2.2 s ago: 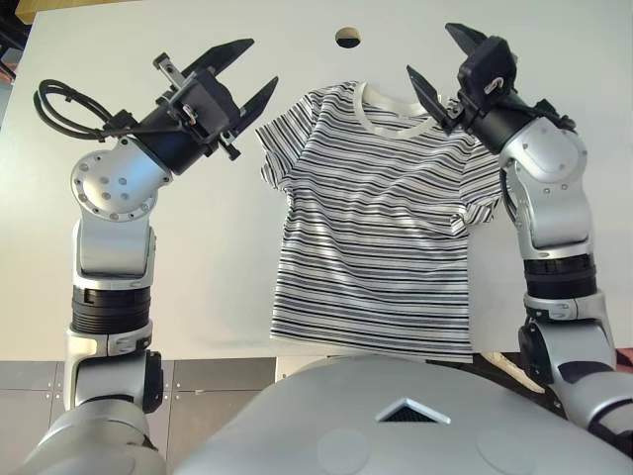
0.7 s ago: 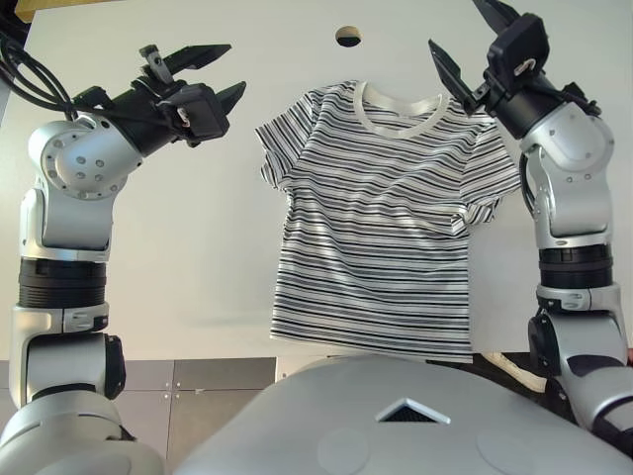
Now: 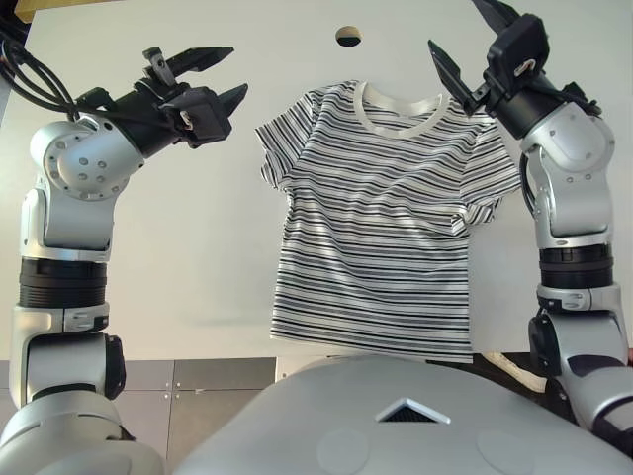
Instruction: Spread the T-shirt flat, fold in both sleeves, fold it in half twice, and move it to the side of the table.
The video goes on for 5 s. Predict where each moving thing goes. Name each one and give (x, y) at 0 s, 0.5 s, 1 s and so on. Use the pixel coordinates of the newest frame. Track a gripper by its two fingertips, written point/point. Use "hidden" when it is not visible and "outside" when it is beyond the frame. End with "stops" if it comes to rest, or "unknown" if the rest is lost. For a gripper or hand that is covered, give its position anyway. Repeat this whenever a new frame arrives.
left gripper: (234, 48)/(248, 84) (237, 56)/(250, 91) (237, 58)/(249, 93) (237, 60)/(248, 94) (236, 62)/(246, 96) (261, 118)/(258, 140) (264, 134)/(256, 152) (275, 125)/(265, 146) (281, 130)/(275, 142) (261, 136)/(258, 141) (255, 116)/(252, 121)
right gripper: (428, 40)/(470, 0) (427, 41)/(468, 0) (426, 42)/(467, 0) (424, 44)/(465, 1) (422, 46)/(464, 1) (420, 37)/(465, 0) (416, 32)/(462, 0) (412, 32)/(460, 0) (408, 34)/(457, 0) (404, 41)/(451, 0) (400, 48)/(444, 0)

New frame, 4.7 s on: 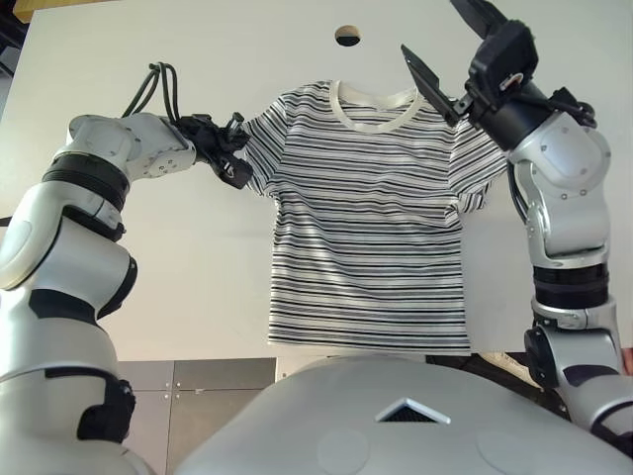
left gripper: (249, 136)/(246, 141) (259, 103)/(255, 108) (296, 123)/(293, 128) (318, 117)/(315, 123) (331, 102)/(324, 121) (344, 87)/(333, 119) (311, 44)/(310, 79) (277, 0)/(287, 39) (282, 0)/(286, 41) (287, 0)/(285, 44) (293, 0)/(287, 46)
right gripper: (402, 45)/(447, 0) (399, 50)/(441, 0) (395, 53)/(438, 1) (395, 58)/(436, 8) (396, 61)/(437, 12) (397, 64)/(437, 17) (464, 89)/(480, 82) (531, 113)/(522, 147) (511, 128)/(508, 161) (495, 138)/(497, 167) (492, 128)/(495, 147)

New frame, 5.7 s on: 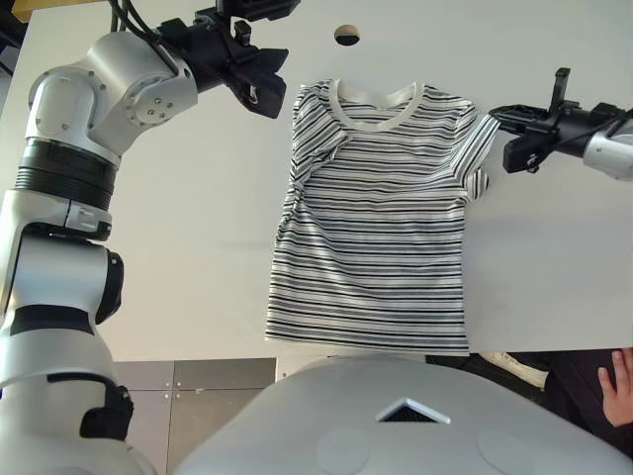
black and white striped T-shirt: (373, 216) (387, 198) (388, 200) (386, 207) stops
left gripper: (301, 0)/(289, 49) (296, 9)/(284, 59) (289, 16)/(279, 65) (285, 25)/(277, 74) (294, 52)/(285, 101) (304, 142)/(289, 183) (307, 276)/(286, 305) (318, 283)/(296, 309) (319, 296)/(305, 313) (321, 309)/(315, 317) (320, 316)/(317, 321)
right gripper: (489, 113)/(492, 119) (478, 49)/(480, 55) (430, 96)/(433, 101) (386, 133)/(391, 141) (385, 109)/(390, 88) (422, 141)/(432, 115) (476, 244)/(499, 271) (497, 218)/(519, 243) (480, 205)/(499, 231) (463, 192)/(478, 219) (473, 217)/(489, 238)

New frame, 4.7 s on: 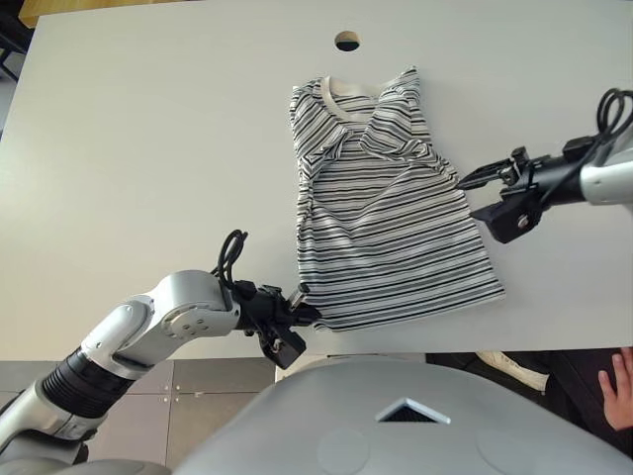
black and white striped T-shirt: (385, 210) (383, 212) (376, 213) (367, 217) (359, 222) (358, 223) (359, 223) (360, 223) (362, 214) (364, 203) (367, 192)
left gripper: (321, 314)/(318, 319) (318, 318)/(315, 323) (303, 315)/(300, 320) (290, 319)/(287, 324) (277, 323)/(274, 328) (278, 325)/(275, 330) (283, 327)/(280, 332) (289, 329)/(286, 334) (282, 288)/(279, 294) (271, 236)/(270, 243) (267, 180)/(266, 187)
right gripper: (456, 187)/(470, 214) (484, 237)/(501, 254) (476, 251)/(496, 276) (464, 259)/(484, 281) (451, 266)/(472, 286) (449, 276)/(466, 292) (450, 288)/(460, 298) (450, 300)/(455, 305) (453, 258)/(455, 259) (456, 204)/(457, 201) (459, 158)/(458, 152)

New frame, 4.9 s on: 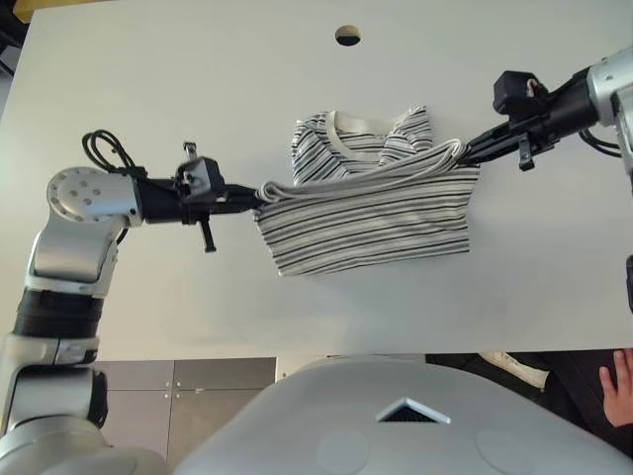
black and white striped T-shirt: (366, 195) (371, 179) (370, 172) (369, 172) (369, 172) (368, 170) (358, 173) (320, 235) (343, 213) (351, 205) (335, 204)
left gripper: (263, 195)/(262, 202) (282, 120)/(282, 127) (281, 130)/(281, 136) (278, 120)/(283, 127) (249, 77)/(272, 103) (242, 6)/(269, 50) (257, 4)/(284, 53) (271, 5)/(296, 56) (285, 10)/(308, 61) (286, 6)/(310, 58) (287, 3)/(311, 55)
right gripper: (459, 160)/(458, 154) (459, 147)/(459, 142) (452, 122)/(454, 116) (445, 123)/(448, 116) (423, 98)/(443, 73) (350, 144)/(352, 111) (354, 173)/(345, 145) (319, 234)/(300, 209) (334, 221)/(313, 193) (381, 166)/(361, 144) (357, 152)/(343, 129)

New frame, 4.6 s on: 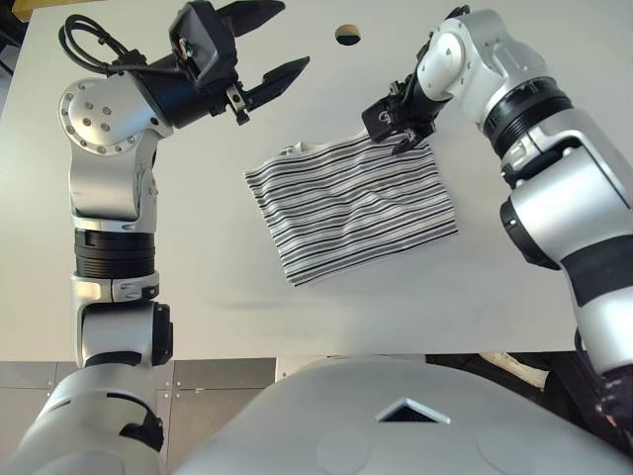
black and white striped T-shirt: (351, 205) (331, 204) (315, 203) (316, 202) (320, 209) (311, 206) (299, 201) stops
left gripper: (286, 5)/(310, 57) (287, 2)/(311, 55) (288, 1)/(312, 53) (281, 8)/(306, 60) (274, 19)/(300, 70) (280, 23)/(301, 77) (289, 23)/(304, 83) (254, 110)/(251, 150) (221, 206)/(199, 222) (248, 214)/(226, 227) (248, 231)/(239, 236)
right gripper: (392, 153)/(372, 134) (349, 151)/(336, 128) (310, 143)/(304, 117) (305, 126)/(296, 99) (361, 166)/(340, 143) (359, 140)/(342, 114) (343, 97)/(334, 67) (362, 133)/(366, 131) (389, 187)/(402, 218) (386, 204)/(398, 237) (370, 220)/(384, 250)

